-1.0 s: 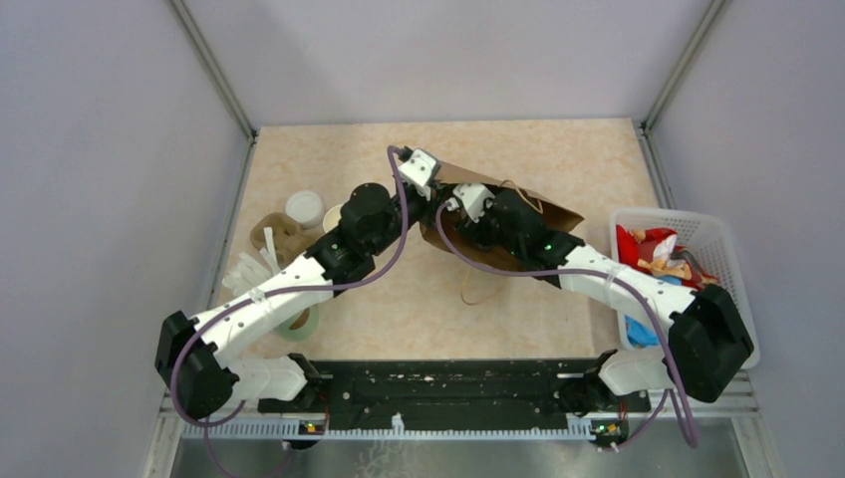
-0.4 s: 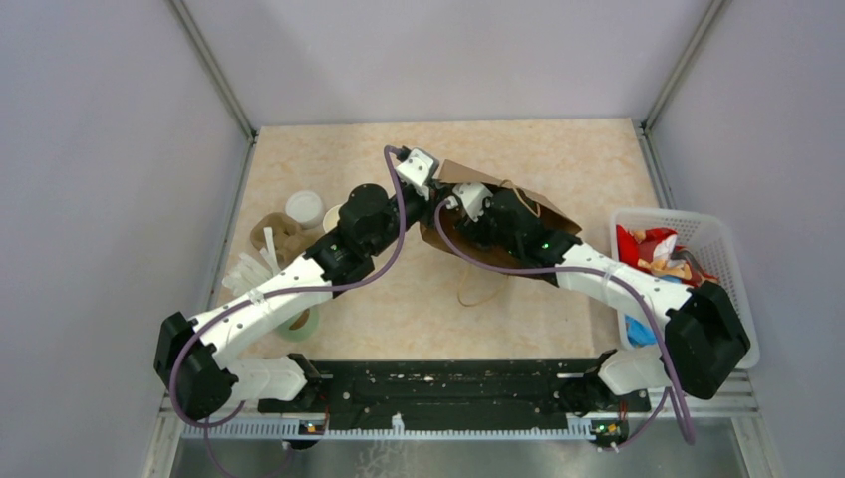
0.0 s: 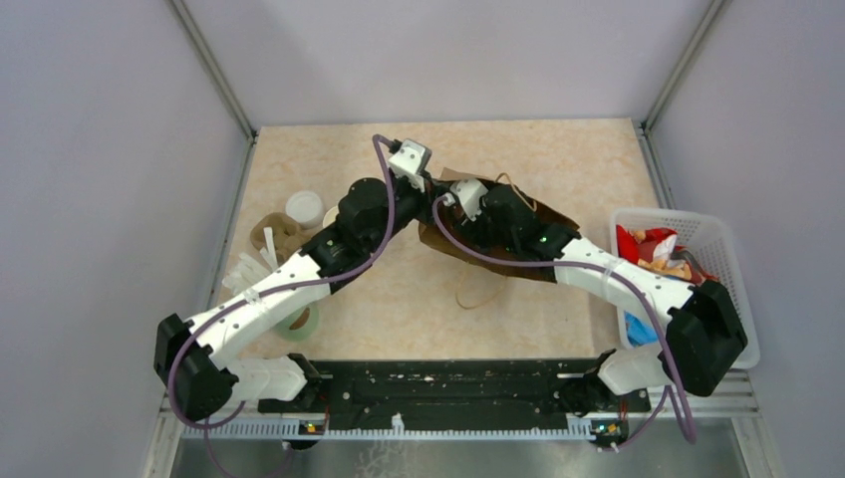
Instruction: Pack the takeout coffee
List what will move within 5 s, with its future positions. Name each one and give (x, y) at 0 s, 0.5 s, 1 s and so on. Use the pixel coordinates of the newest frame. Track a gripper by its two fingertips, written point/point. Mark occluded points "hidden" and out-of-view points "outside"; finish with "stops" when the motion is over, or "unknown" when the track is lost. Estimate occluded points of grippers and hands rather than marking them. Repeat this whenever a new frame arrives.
brown paper bag: (496, 226) (500, 233) (498, 248) (490, 244) (479, 241) (467, 238) stops
robot's left gripper: (450, 185)/(450, 185) (451, 192)/(451, 192) (446, 206)/(446, 206) (409, 204)/(433, 204) (368, 194)/(402, 196) (358, 200)/(393, 201) (353, 202)/(387, 202) (357, 203)/(391, 203) (359, 204)/(392, 203) (353, 204)/(388, 201) (327, 238)/(359, 228)
robot's right gripper: (474, 228)/(494, 205) (475, 254)/(495, 231) (474, 279)/(493, 257) (467, 279)/(486, 258) (463, 281)/(482, 260) (451, 280)/(470, 259) (446, 279)/(470, 255) (442, 277)/(472, 251) (441, 256)/(473, 230) (450, 215)/(488, 190) (492, 185)/(537, 164)

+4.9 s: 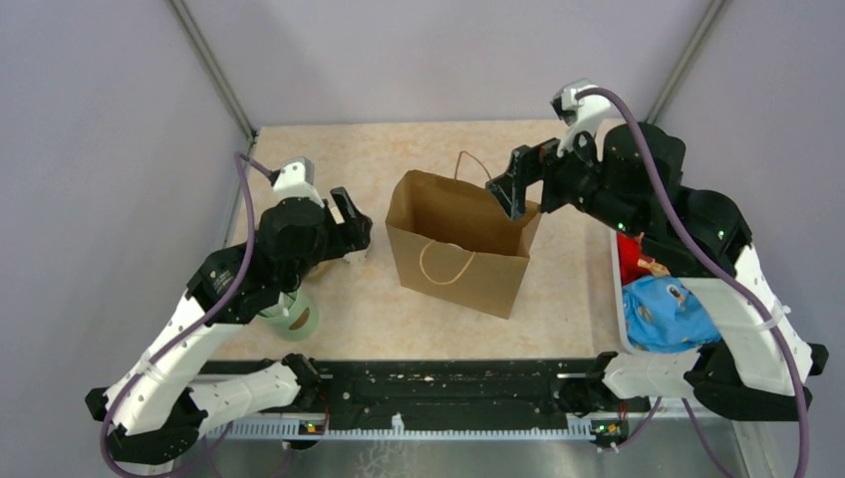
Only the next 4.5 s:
white wrapped straw: hidden hidden (264, 284) (264, 284) (264, 283) (265, 270) (294, 191) (406, 197) (459, 240) (461, 243)
robot's left gripper: (333, 229)/(368, 221) (294, 288)/(334, 268) (264, 258)/(293, 239) (251, 253)/(266, 241) (265, 255)/(266, 254) (254, 231)/(254, 231) (225, 154)/(225, 154) (353, 128)/(353, 128) (421, 165)/(449, 178) (337, 103)/(378, 118)
robot's right gripper: (488, 182)/(533, 160) (489, 202)/(533, 179) (491, 204)/(535, 180) (492, 204)/(536, 179) (492, 204)/(536, 179) (492, 201)/(536, 176) (496, 190)/(543, 167) (525, 177)/(577, 158) (567, 168)/(621, 154) (642, 134)/(693, 128)

